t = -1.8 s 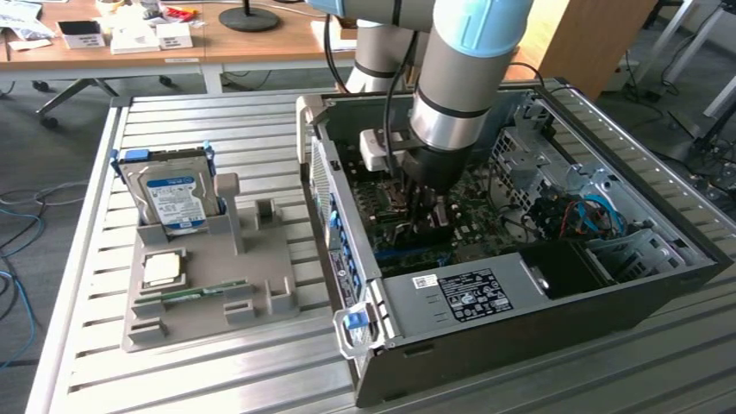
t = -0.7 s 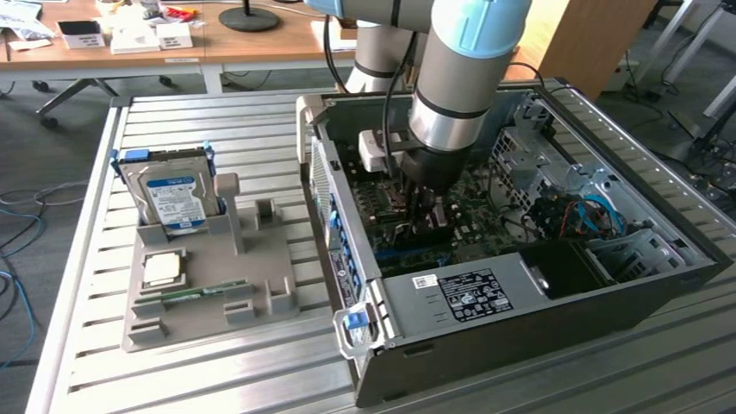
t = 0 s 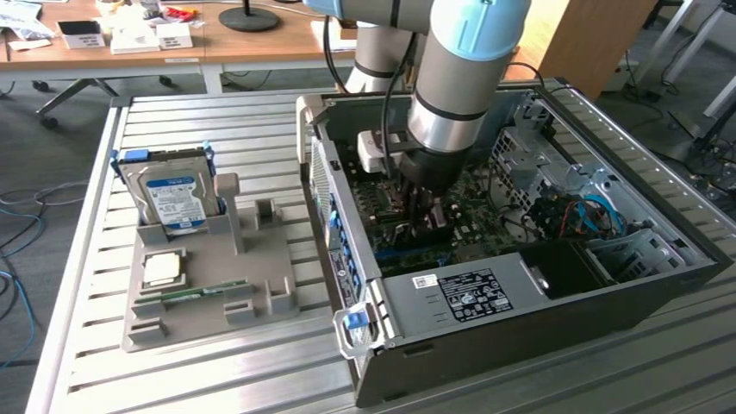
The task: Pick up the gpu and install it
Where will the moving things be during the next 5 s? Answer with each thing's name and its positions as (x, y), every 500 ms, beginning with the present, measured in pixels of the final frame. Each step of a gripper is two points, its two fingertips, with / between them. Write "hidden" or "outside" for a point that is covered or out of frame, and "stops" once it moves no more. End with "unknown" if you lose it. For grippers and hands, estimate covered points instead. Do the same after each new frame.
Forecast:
gripper: (407, 226)/(412, 239) (406, 221)/(415, 244) (405, 217)/(416, 246) (405, 215)/(417, 244) (407, 208)/(419, 238) (409, 202)/(421, 232) (410, 198)/(422, 228) (410, 198)/(422, 228) (410, 198)/(422, 228) (411, 194)/(423, 225) (412, 190)/(425, 220)

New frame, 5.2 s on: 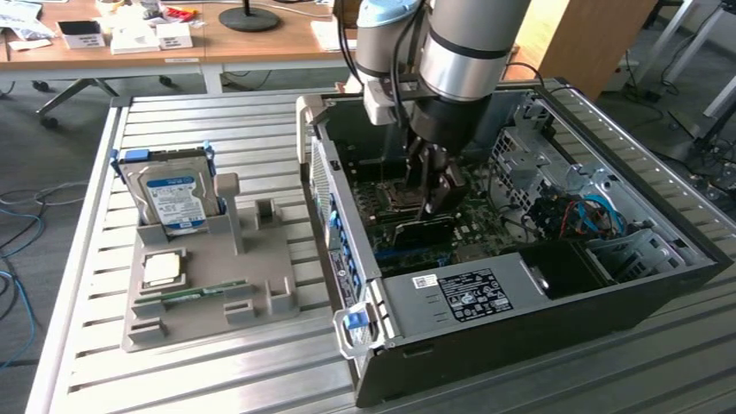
gripper: (412, 187)/(425, 218) (414, 182)/(427, 213) (414, 182)/(427, 212) (414, 182)/(427, 212) (414, 182)/(427, 212) (416, 188)/(424, 208) (418, 194)/(422, 203) (420, 198)/(420, 199) stops

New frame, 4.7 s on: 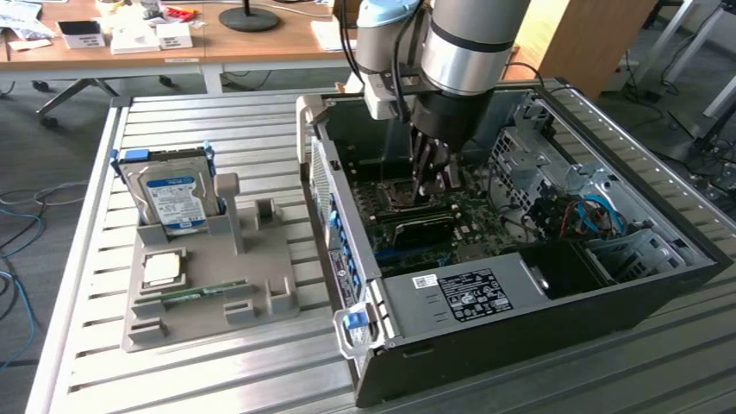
gripper: (419, 201)/(419, 201) (419, 201)/(419, 201) (419, 203)/(419, 203) (418, 208)/(418, 208) (421, 209)/(421, 209) (420, 208)/(420, 208) (418, 209)/(418, 210) (417, 212)/(418, 212) stops

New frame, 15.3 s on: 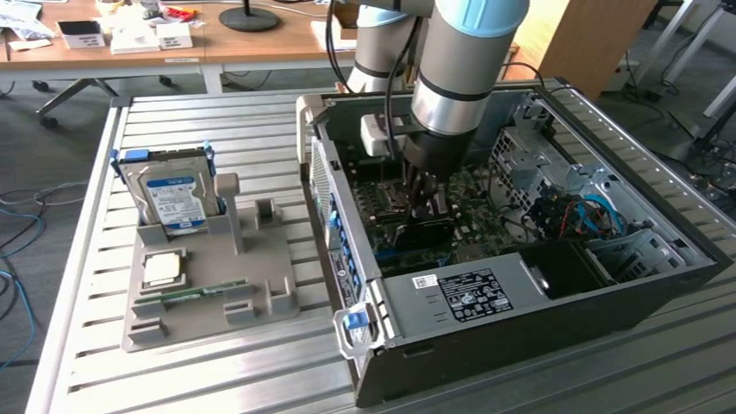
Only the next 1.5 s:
gripper: (412, 221)/(412, 222) (414, 213)/(415, 213) (416, 207)/(416, 207) (418, 201)/(418, 201)

